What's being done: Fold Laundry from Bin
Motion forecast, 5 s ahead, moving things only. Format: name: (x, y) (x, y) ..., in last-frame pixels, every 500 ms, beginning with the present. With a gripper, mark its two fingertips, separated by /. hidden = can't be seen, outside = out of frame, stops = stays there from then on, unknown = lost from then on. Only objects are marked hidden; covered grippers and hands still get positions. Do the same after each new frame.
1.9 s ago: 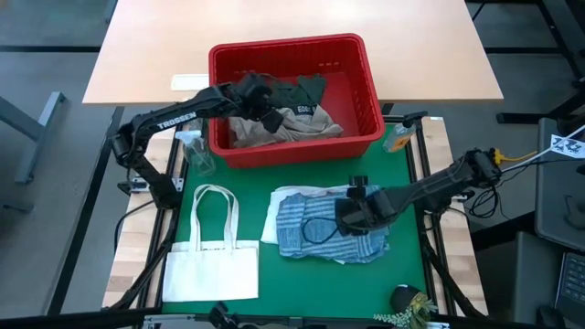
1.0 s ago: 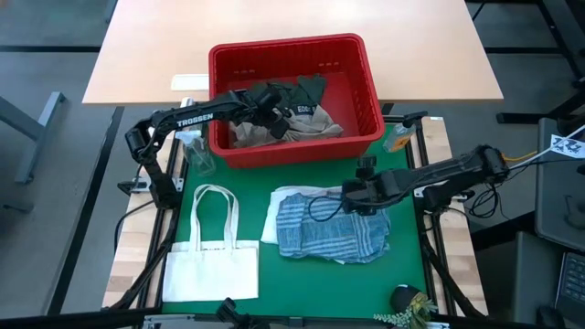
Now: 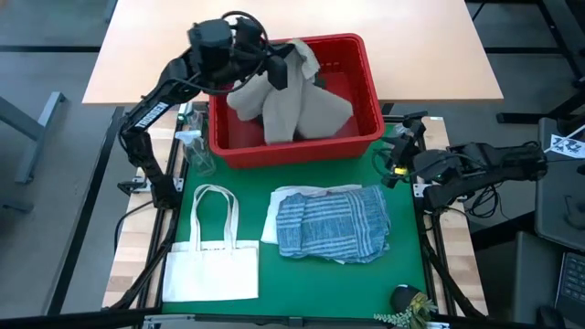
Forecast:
beige shorts: (291, 99) (294, 105) (295, 108) (295, 109) (295, 111) (291, 111) (290, 111) (314, 113) (344, 124) (348, 159) (342, 211)
robot's left gripper: (295, 45)/(295, 45) (304, 41)/(304, 41) (307, 45)/(307, 45) (307, 46)/(307, 46) (308, 51)/(308, 51) (308, 51)/(308, 51) (308, 53)/(308, 53) (308, 48)/(308, 49) (310, 53)/(310, 53) (302, 105)/(302, 105) (292, 162)/(292, 162)
robot's right gripper: (373, 149)/(379, 139) (369, 149)/(374, 139) (364, 143)/(368, 133) (344, 157)/(344, 148) (323, 154)/(324, 145) (314, 154)/(315, 145) (317, 145)/(317, 144) (362, 107)/(362, 107) (416, 91)/(416, 91) (425, 124)/(425, 124) (403, 174)/(402, 174)

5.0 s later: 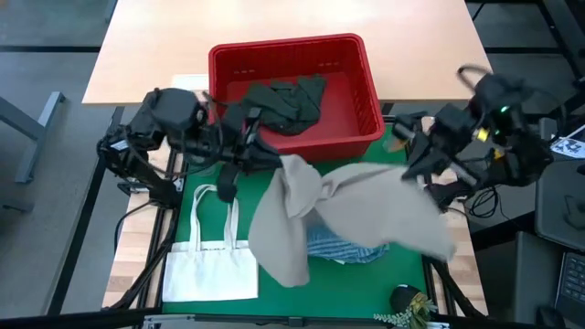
beige shorts: (342, 211) (312, 232) (281, 253) (281, 259) (302, 242) (319, 222) (334, 203) (343, 191) stops
robot's left gripper: (292, 162)/(292, 162) (229, 181)/(229, 181) (197, 182)/(197, 182) (211, 212)/(211, 212) (259, 188)/(259, 188) (331, 159)/(331, 159) (341, 129)/(342, 133) (339, 122)/(343, 134) (313, 202)/(316, 211) (288, 235)/(290, 242) (263, 242)/(264, 246)
robot's right gripper: (403, 174)/(402, 174) (383, 241)/(383, 241) (361, 262)/(361, 262) (367, 287)/(367, 287) (364, 256)/(364, 256) (382, 195)/(382, 195) (394, 166)/(394, 166) (408, 150)/(408, 150) (408, 151)/(408, 151) (408, 154)/(408, 154) (407, 158)/(407, 158)

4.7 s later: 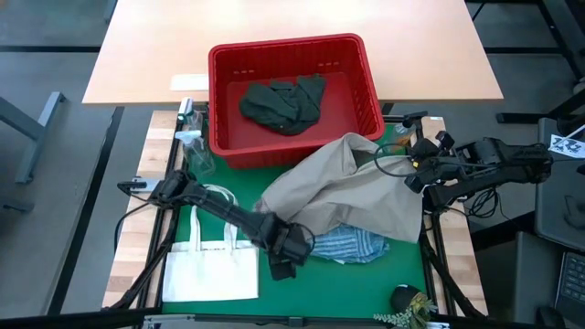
beige shorts: (345, 191) (345, 191) (345, 192) (345, 192) (345, 192) (345, 191) (336, 197) (326, 206) (329, 207) (327, 208) (325, 209)
robot's left gripper: (279, 246)/(281, 251) (252, 228)/(253, 230) (281, 234)/(282, 235) (284, 240)/(289, 244) (291, 242)/(296, 246) (298, 236)/(301, 238) (295, 237)/(295, 237) (242, 262)/(242, 262) (243, 258)/(243, 258) stops
robot's right gripper: (407, 158)/(407, 158) (407, 158)/(407, 158) (407, 158)/(407, 158) (407, 158)/(407, 158) (407, 158)/(407, 158) (407, 158)/(407, 158) (409, 156)/(409, 156) (412, 170)/(412, 170) (409, 171)/(409, 171) (401, 167)/(406, 158) (412, 176)/(415, 168)

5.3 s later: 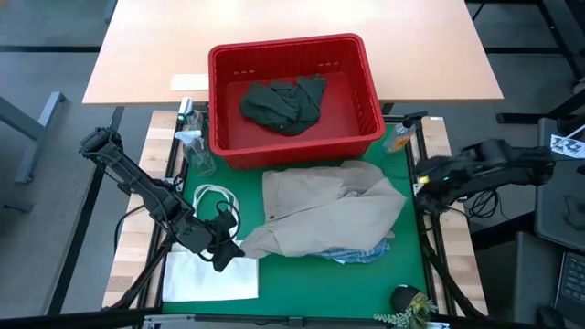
beige shorts: (325, 209) (325, 209) (325, 209) (324, 209) (323, 212) (322, 225) (321, 232) (319, 240) stops
robot's left gripper: (244, 255)/(244, 255) (244, 255)/(244, 255) (245, 253)/(245, 253) (246, 252)/(246, 252) (248, 250)/(248, 250) (235, 276)/(235, 276) (235, 299)/(235, 299) (236, 304)/(236, 304) (241, 304)/(241, 304) (237, 303)/(242, 307) (264, 276)/(267, 279)
robot's right gripper: (412, 204)/(415, 197) (398, 231)/(399, 225) (393, 239)/(393, 233) (388, 239)/(387, 233) (378, 235)/(377, 234) (410, 251)/(410, 251) (418, 285)/(418, 285) (424, 293)/(424, 293) (412, 282)/(412, 281) (415, 284)/(413, 278) (415, 273)/(412, 268)

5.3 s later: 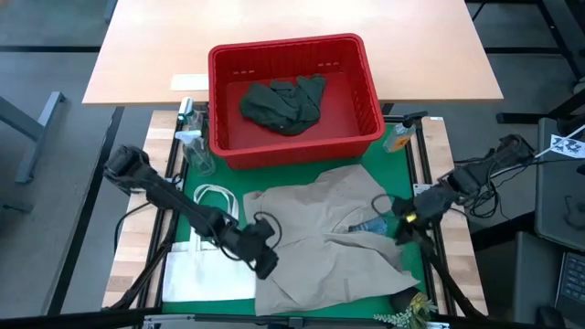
robot's left gripper: (277, 257)/(279, 261) (281, 232)/(283, 236) (279, 212)/(285, 218) (277, 206)/(282, 210) (282, 235)/(285, 241) (278, 280)/(278, 289) (273, 300)/(270, 309) (266, 309)/(262, 318) (268, 308)/(263, 316) (271, 303)/(267, 311) (273, 300)/(273, 301)
robot's right gripper: (397, 247)/(394, 241) (379, 224)/(378, 218) stops

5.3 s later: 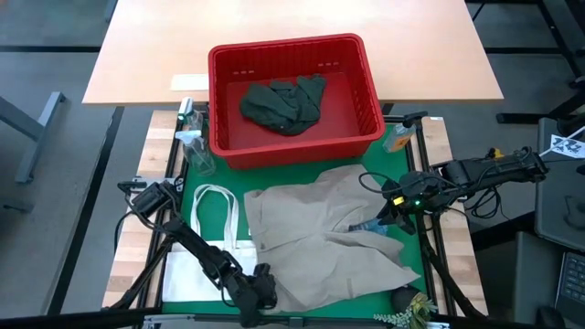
beige shorts: (321, 240) (321, 240) (321, 240) (321, 240) (321, 240) (321, 240) (321, 240) (321, 240) (322, 235) (324, 226) (326, 217)
robot's left gripper: (275, 303)/(275, 305) (271, 317)/(270, 318) (271, 312)/(270, 317) (273, 307)/(272, 317) (270, 310)/(267, 322) (270, 312)/(265, 323) (270, 310)/(263, 321) (272, 308)/(268, 316) (272, 313)/(272, 314) (274, 273)/(274, 274) (266, 185)/(266, 185)

